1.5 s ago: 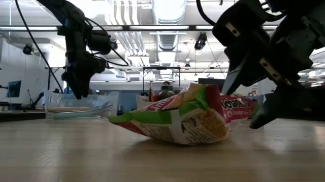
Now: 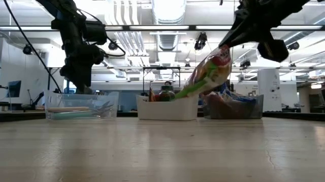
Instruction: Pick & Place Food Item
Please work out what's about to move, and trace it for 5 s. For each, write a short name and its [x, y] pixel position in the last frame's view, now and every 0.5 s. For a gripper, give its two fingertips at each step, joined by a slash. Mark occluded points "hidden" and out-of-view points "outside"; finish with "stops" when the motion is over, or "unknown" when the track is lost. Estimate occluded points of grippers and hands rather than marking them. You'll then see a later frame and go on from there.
red and green ramen packet: [208, 74] [221, 67] [234, 61] [240, 69] [240, 79] [240, 92] [240, 96] stops
robot's left gripper: [82, 92]/[88, 87] [83, 91]/[91, 86] [84, 91]/[93, 86] [84, 91]/[93, 86] [84, 91]/[93, 86] [84, 91]/[94, 86] [84, 91]/[94, 85] [91, 83]/[100, 74] [104, 37]/[105, 21] [95, 20]/[90, 0] [92, 37]/[88, 21]
robot's right gripper: [220, 48]/[220, 48] [223, 41]/[223, 41] [233, 40]/[233, 40] [239, 55]/[239, 55] [242, 62]/[242, 62] [236, 78]/[236, 78] [234, 92]/[234, 92] [232, 87]/[238, 86] [233, 49]/[242, 54] [240, 13]/[246, 30] outside/[253, 20]

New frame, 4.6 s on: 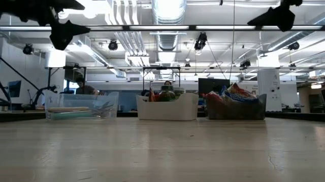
robot's left gripper: [92, 28]/[87, 8] [94, 44]/[90, 28] [95, 57]/[89, 41] [91, 68]/[84, 55] [88, 66]/[81, 53] stops
robot's right gripper: [244, 2]/[247, 25] outside/[255, 24] [271, 7]/[255, 37] [270, 9]/[254, 37] [269, 14]/[254, 41] stops

